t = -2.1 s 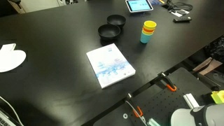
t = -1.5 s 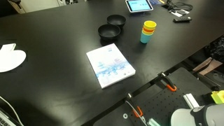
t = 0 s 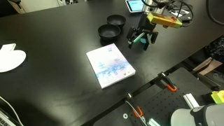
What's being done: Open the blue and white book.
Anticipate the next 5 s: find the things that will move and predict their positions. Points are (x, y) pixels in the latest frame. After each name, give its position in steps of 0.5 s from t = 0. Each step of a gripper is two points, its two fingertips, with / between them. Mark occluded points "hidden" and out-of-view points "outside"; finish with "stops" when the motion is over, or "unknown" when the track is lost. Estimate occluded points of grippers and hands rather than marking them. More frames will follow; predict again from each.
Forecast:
blue and white book: (110, 64) (110, 64) (110, 64) (110, 64) (110, 64) (110, 64) (108, 64) (106, 64) (104, 64) stops
gripper: (144, 50)/(131, 49) (142, 49)/(129, 50) (144, 55)/(131, 55) (141, 64)/(128, 65) (139, 66)/(126, 67) (134, 69)/(122, 71) (131, 71)/(122, 72) (128, 70)/(125, 71) (126, 71)/(124, 71) (124, 68)/(122, 69) (124, 59)/(122, 60)

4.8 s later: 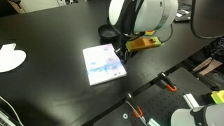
gripper: (124, 63)/(123, 64) (125, 57)/(123, 58) (134, 62)/(123, 64) (135, 69)/(121, 71) (130, 71)/(116, 72) (128, 71)/(115, 71) (127, 72)/(113, 72) (125, 73)/(112, 72) (123, 73)/(110, 73) (121, 74)/(107, 71) (122, 74)/(108, 70)

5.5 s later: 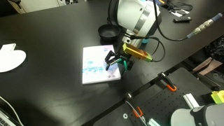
blue and white book: (100, 64) (100, 64) (99, 64) (99, 63) (98, 63) (97, 62) (96, 60) (101, 59) (105, 58) (108, 58) (111, 59)
gripper: (121, 75)/(107, 71) (120, 77)/(106, 73) (118, 79)/(104, 74) (115, 77)/(102, 74) (115, 74)/(103, 74) (110, 74)/(106, 75) (110, 70)/(108, 70) (118, 64)/(116, 65) (131, 60)/(130, 61) (133, 56)/(132, 58) (122, 51)/(120, 52)

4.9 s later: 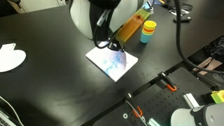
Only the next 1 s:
blue and white book: (111, 59) (109, 58) (106, 59)
gripper: (123, 49)/(122, 51) (114, 60)/(112, 62) (112, 74)/(110, 76)

